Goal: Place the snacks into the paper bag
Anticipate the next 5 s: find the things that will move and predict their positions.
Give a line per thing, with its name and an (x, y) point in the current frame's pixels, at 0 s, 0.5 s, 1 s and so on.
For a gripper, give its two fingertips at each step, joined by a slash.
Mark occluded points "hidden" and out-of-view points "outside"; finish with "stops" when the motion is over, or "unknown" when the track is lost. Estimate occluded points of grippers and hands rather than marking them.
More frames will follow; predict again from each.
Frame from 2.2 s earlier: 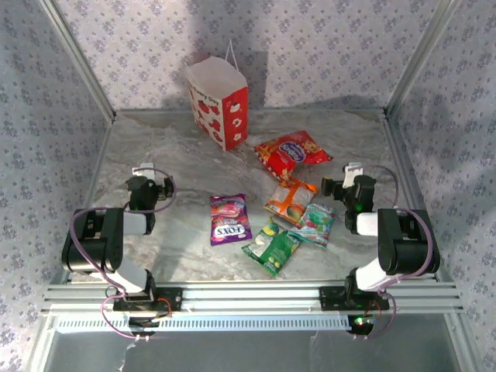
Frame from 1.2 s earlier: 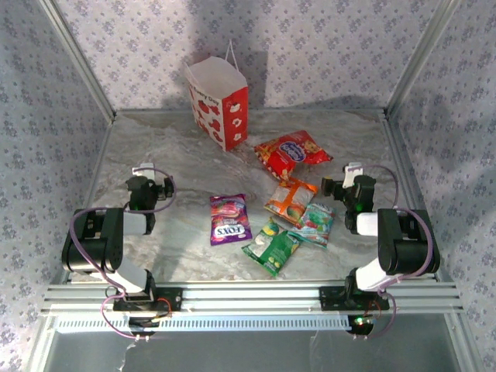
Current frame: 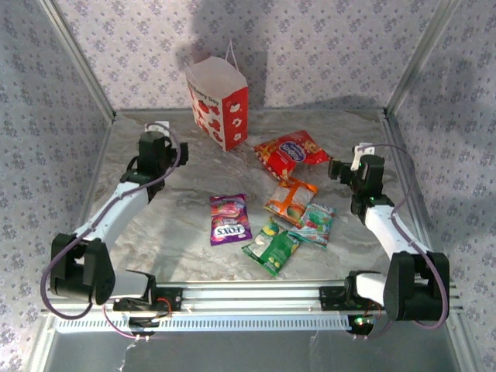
red and white paper bag: (219, 101) (219, 101) (219, 101) (219, 101) (219, 101) (219, 101) (217, 101) (212, 101) (213, 113) (215, 132) (215, 142)
robot's left gripper: (152, 145)/(180, 145) (174, 104)/(201, 103) (186, 85)/(208, 81) (188, 92)/(209, 85) (190, 96)/(211, 89) (191, 95)/(207, 88) (192, 95)/(201, 90) (190, 95)/(191, 95) (189, 99)/(190, 99) (190, 115)/(191, 114) (190, 130)/(191, 130)
robot's right gripper: (336, 161)/(364, 163) (339, 150)/(369, 154) (341, 146)/(370, 150) (337, 139)/(366, 143) (336, 138)/(366, 142) (336, 138)/(365, 141) (336, 138)/(365, 141) (335, 138)/(365, 141) (334, 138)/(362, 142) (326, 142)/(354, 146) (320, 144)/(349, 147)

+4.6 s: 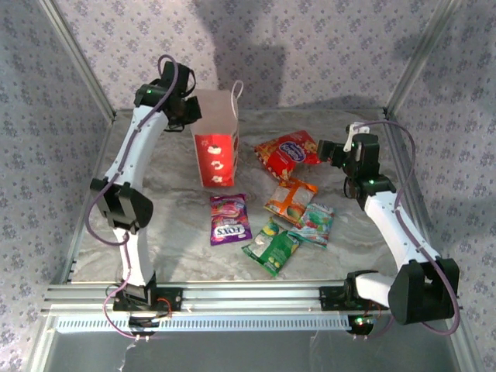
red and white paper bag: (215, 136) (215, 143) (216, 146) (217, 146) (217, 146) (217, 146) (218, 147) stops
robot's left gripper: (190, 118)/(191, 118) (191, 130)/(191, 130) (190, 136)/(193, 135) (183, 138)/(197, 134) (185, 137)/(198, 133) (190, 135)/(196, 133) (195, 133)/(196, 133) (199, 137)/(199, 137) stops
robot's right gripper: (324, 143)/(353, 146) (319, 145)/(348, 147) (312, 150)/(341, 151) (305, 159)/(334, 158) (302, 162)/(331, 161) (301, 163)/(329, 162) (296, 166)/(323, 165) (276, 181)/(301, 177) (271, 185)/(296, 183) (287, 163)/(309, 173) (284, 156)/(303, 171)

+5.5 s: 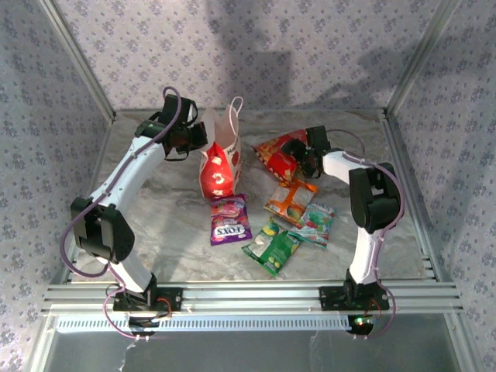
red chip bag: (288, 153) (293, 156) (296, 157) (293, 156) (290, 154) (294, 154) (298, 156) (305, 158) (309, 155) (307, 138) (305, 118)
robot's right gripper: (285, 151)/(299, 167) (297, 160)/(309, 175) (298, 159)/(311, 174) (293, 148)/(307, 163) (289, 153)/(303, 164) (296, 156)/(303, 160) (303, 156)/(305, 158) (311, 157)/(312, 158) (312, 154)/(313, 154) (313, 134)/(314, 135) (307, 119)/(308, 119)

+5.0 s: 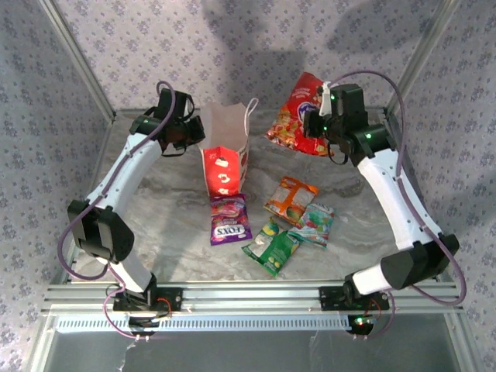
red and white paper bag: (225, 147) (225, 147) (226, 145) (226, 145) (225, 144) (226, 144) (227, 144) (229, 144) (231, 145) (233, 145) (235, 145)
red chip bag: (305, 118) (298, 104) (279, 98) (257, 95) (244, 91) (238, 88) (236, 92) (234, 101) (233, 111) (237, 115) (240, 116)
robot's left gripper: (199, 135)/(200, 135) (201, 137)/(201, 137) (201, 136)/(204, 135) (202, 136)/(205, 134) (203, 134)/(204, 134) (203, 136)/(204, 136) (205, 133)/(206, 133) (207, 133)/(207, 133) (208, 135)/(208, 135) stops
robot's right gripper: (307, 119)/(308, 119) (305, 110)/(306, 110) (281, 104)/(282, 104) (261, 104)/(262, 103) (248, 98)/(249, 98) (231, 96)/(232, 95) (240, 98)/(241, 98) (234, 107)/(235, 106) (235, 113)/(236, 113) (241, 119)/(241, 118) (242, 119)/(243, 119)

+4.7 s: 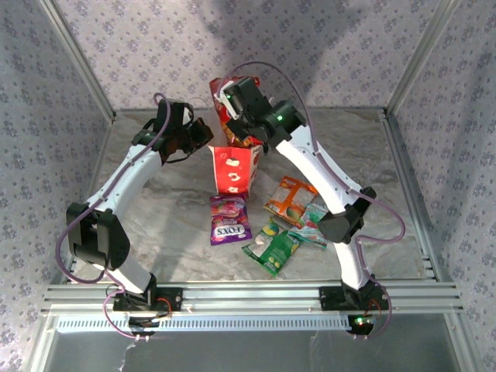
red chip bag: (239, 115) (240, 117) (242, 121) (244, 123) (245, 127) (246, 127) (248, 125) (247, 123) (246, 120) stops
robot's right gripper: (242, 117)/(242, 116) (242, 122)/(243, 121) (245, 126)/(245, 125) (248, 125)/(249, 125) (248, 130)/(248, 129) (249, 132)/(250, 131) (250, 127)/(250, 126) (244, 125)/(245, 125) (242, 120)/(243, 120) (241, 117)/(241, 117) (241, 116)/(243, 116)

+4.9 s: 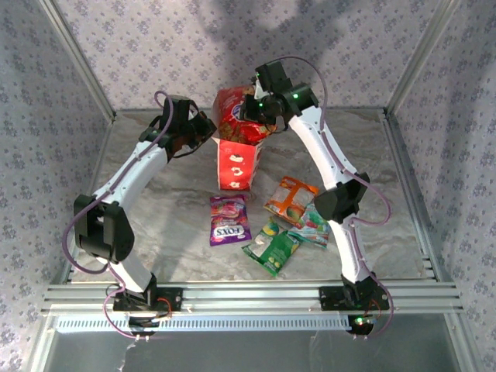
red chip bag: (245, 117) (244, 117) (244, 121) (244, 125) (244, 130) (245, 136) (245, 142) stops
robot's left gripper: (214, 129)/(215, 129) (215, 129)/(215, 129) (215, 129)/(215, 129) (218, 129)/(218, 129) (218, 130)/(219, 130) (220, 131)/(220, 131) (217, 132)/(217, 131) (211, 129)/(212, 129) (210, 127)/(216, 124) (215, 129)/(223, 127) (215, 125)/(223, 123)
robot's right gripper: (242, 116)/(243, 116) (241, 115)/(242, 115) (238, 117)/(239, 117) (241, 126)/(241, 126) (228, 122)/(236, 124) (230, 118)/(237, 118) (239, 116)/(248, 115) (256, 132)/(267, 130) (278, 141)/(291, 140) (286, 141)/(298, 141) (287, 146)/(299, 146)

